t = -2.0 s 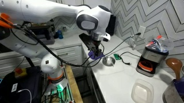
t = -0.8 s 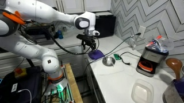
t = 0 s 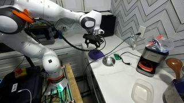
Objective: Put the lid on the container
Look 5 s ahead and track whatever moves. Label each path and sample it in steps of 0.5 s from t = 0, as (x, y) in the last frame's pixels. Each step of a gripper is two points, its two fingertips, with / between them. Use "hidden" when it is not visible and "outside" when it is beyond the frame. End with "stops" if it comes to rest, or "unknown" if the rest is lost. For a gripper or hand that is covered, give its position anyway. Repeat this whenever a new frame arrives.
gripper: (96, 50)/(88, 48) (102, 52)/(94, 51) (103, 54)/(97, 53) (104, 55)/(100, 54) (105, 56)/(102, 55) (105, 56)/(103, 55) (106, 55)/(102, 54) (107, 54)/(103, 53) (104, 54)/(101, 53) stops

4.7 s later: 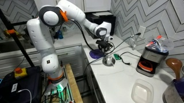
purple plastic lid: (97, 54) (97, 54) (97, 54) (97, 54) (97, 54) (97, 52) (100, 45) (103, 38) (106, 32) (112, 30) (130, 32)
gripper: (104, 54)/(101, 53) (104, 55)/(101, 54) (104, 55)/(102, 54) (105, 56)/(103, 55) (105, 56)/(104, 55) (104, 53)/(103, 53) (102, 43)/(101, 43) (103, 41)/(102, 40) (114, 35)/(113, 35) (118, 31)/(118, 30) (144, 23)/(143, 23)

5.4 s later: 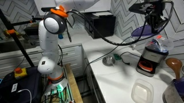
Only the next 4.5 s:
purple plastic lid: (144, 33) (145, 34) (145, 37) (144, 36) (149, 33) (158, 33) (159, 34) (159, 36) (160, 39) (160, 40)
gripper: (156, 34)/(154, 33) (154, 37)/(153, 36) (145, 43)/(145, 42) (141, 41)/(141, 40) (141, 36)/(141, 36) (146, 37)/(147, 36) (146, 36)/(147, 36) (147, 39)/(148, 38) (148, 40)/(150, 40) (145, 39)/(154, 37)

